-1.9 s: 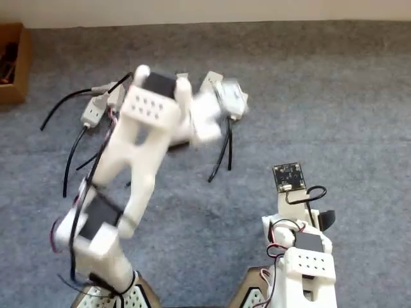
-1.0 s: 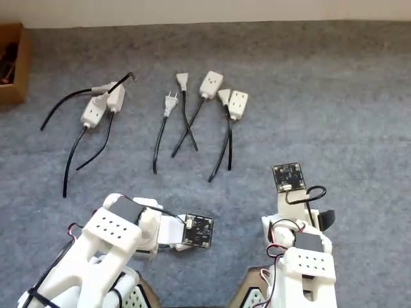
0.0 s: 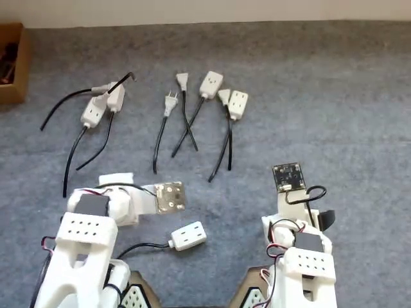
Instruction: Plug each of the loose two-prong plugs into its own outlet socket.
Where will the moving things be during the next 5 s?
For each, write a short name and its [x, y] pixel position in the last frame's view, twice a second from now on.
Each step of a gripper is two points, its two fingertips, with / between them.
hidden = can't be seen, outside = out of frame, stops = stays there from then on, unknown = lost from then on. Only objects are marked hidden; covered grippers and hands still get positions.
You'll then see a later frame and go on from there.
white two-prong plug: [170, 105] [170, 105] [170, 105] hidden hidden hidden hidden hidden hidden [252, 221] [252, 221]
left gripper: [140, 193]/[143, 221] [103, 160]/[124, 175] [139, 118]/[157, 128] [159, 110]/[175, 116] [168, 110]/[179, 114] [177, 110]/[186, 115] [189, 116]/[197, 123] [215, 145]/[221, 155] [240, 174]/[245, 187] [242, 179]/[248, 193] [140, 126]/[153, 134]
right gripper: [277, 222]/[333, 215] [279, 217]/[335, 212] [284, 217]/[342, 219] [286, 215]/[344, 219] [286, 215]/[344, 219] [291, 217]/[349, 226] [298, 221]/[357, 234] [313, 226]/[374, 248] [328, 232]/[392, 263] [336, 234]/[403, 269] [304, 215]/[362, 230]

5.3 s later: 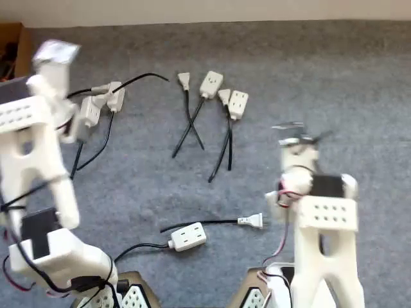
white outlet socket: [188, 236] [188, 236] [188, 236] [188, 237] [188, 242] stops
left gripper: [68, 132]/[83, 137] [37, 152]/[55, 156] [31, 156]/[48, 159] [28, 158]/[45, 161] [28, 158]/[45, 162] [28, 158]/[45, 162] [28, 158]/[45, 162] [28, 157]/[45, 161] [67, 146]/[86, 157] [139, 191]/[151, 219] [171, 226]/[175, 256]
right gripper: [275, 196]/[315, 196] [244, 230]/[256, 180] [243, 230]/[248, 193] [242, 233]/[243, 213] [241, 239]/[243, 227] [242, 242]/[243, 231] [243, 245]/[243, 234] [239, 218]/[244, 209] [256, 187]/[266, 182] [272, 200]/[283, 198] [274, 214]/[285, 212]

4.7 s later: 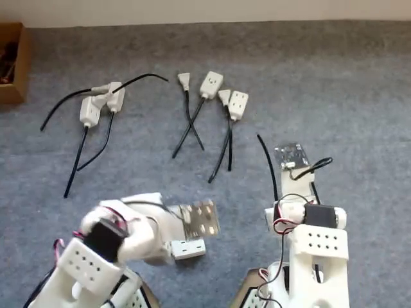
white outlet socket: [187, 246] [189, 242] [191, 235] [196, 223] stops
white two-prong plug: hidden hidden hidden hidden hidden hidden [200, 121] [197, 124] [192, 128] [187, 133] [171, 155]
left gripper: [166, 225]/[171, 259] [175, 227]/[178, 254] [183, 224]/[184, 246] [173, 199]/[179, 226] [119, 173]/[144, 199] [83, 156]/[123, 162] [70, 133]/[115, 134] [85, 135]/[130, 139] [105, 144]/[150, 153] [126, 152]/[170, 166] [129, 150]/[171, 169]
right gripper: [274, 214]/[285, 212] [274, 214]/[285, 212] [274, 214]/[285, 212] [274, 214]/[285, 212] [272, 213]/[283, 212] [253, 167]/[264, 165] [207, 132]/[218, 127] [192, 127]/[204, 122] [187, 129]/[199, 124] [182, 131]/[194, 125] [166, 151]/[179, 145]

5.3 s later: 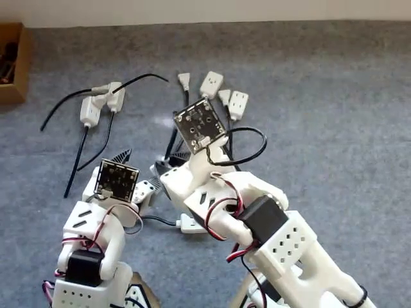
white outlet socket: [196, 223] [196, 223] [196, 223] hidden [196, 223] [196, 223] [198, 221] hidden hidden [196, 214] [197, 211]
white two-prong plug: [161, 169] [177, 169] [206, 176] hidden hidden hidden hidden hidden hidden hidden hidden
left gripper: [131, 149]/[171, 170] [128, 150]/[169, 168] [111, 152]/[154, 161] [107, 152]/[149, 160] stops
right gripper: [156, 164]/[170, 157] [176, 171]/[188, 164] [201, 188]/[210, 180] [194, 223]/[196, 211] [194, 217]/[195, 206] [195, 222]/[196, 211] [200, 222]/[201, 211] [204, 219]/[206, 208] [206, 216]/[210, 205] [208, 211]/[214, 201] [208, 206]/[215, 196]

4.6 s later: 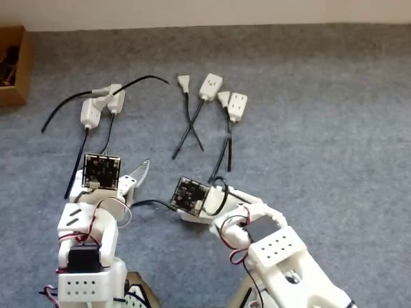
white outlet socket: [196, 214] [197, 210] [198, 205] [198, 202] [199, 203] [195, 212] [190, 222] [190, 222] [192, 225] [195, 232] [198, 239]
white two-prong plug: hidden hidden hidden hidden hidden hidden hidden [200, 201] [201, 202] [202, 207] [203, 212]
left gripper: [107, 152]/[149, 159] [107, 152]/[149, 159] [107, 152]/[149, 159] [107, 152]/[149, 159] [107, 152]/[149, 159] [107, 152]/[149, 160] [104, 150]/[148, 158] [119, 159]/[156, 171] [152, 194]/[174, 211] [162, 219]/[178, 234] [170, 223]/[185, 239]
right gripper: [209, 210]/[215, 200] [208, 205]/[215, 195] [207, 200]/[216, 189] [205, 194]/[218, 184] [203, 191]/[218, 184] [198, 200]/[213, 192] [218, 203]/[236, 194] [256, 201]/[277, 195] [256, 210]/[275, 205] stops

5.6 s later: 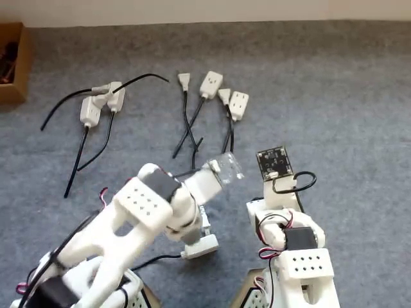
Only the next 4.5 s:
white outlet socket: [201, 246] [198, 233] [195, 220] [193, 209] [194, 215] [199, 230] [200, 233] [200, 229] [200, 225] hidden
white two-prong plug: [204, 219] [203, 208] [201, 197] [200, 189] [201, 193] [204, 208] [205, 210] [205, 207] [205, 202] [173, 162]
left gripper: [180, 228]/[194, 244] [171, 212]/[185, 227] [161, 195]/[177, 210] [157, 184]/[172, 199] [170, 196]/[184, 210] [172, 197]/[187, 214] [179, 212]/[190, 239] [184, 217]/[192, 242] [188, 218]/[193, 237] [156, 189]/[164, 208]
right gripper: [256, 210]/[275, 205] [256, 210]/[275, 206] [256, 210]/[275, 206] [256, 210]/[275, 206] [256, 210]/[275, 206] [256, 210]/[275, 206] [259, 213]/[279, 208] [263, 214]/[283, 210] [266, 216]/[286, 212] [265, 217]/[285, 213]

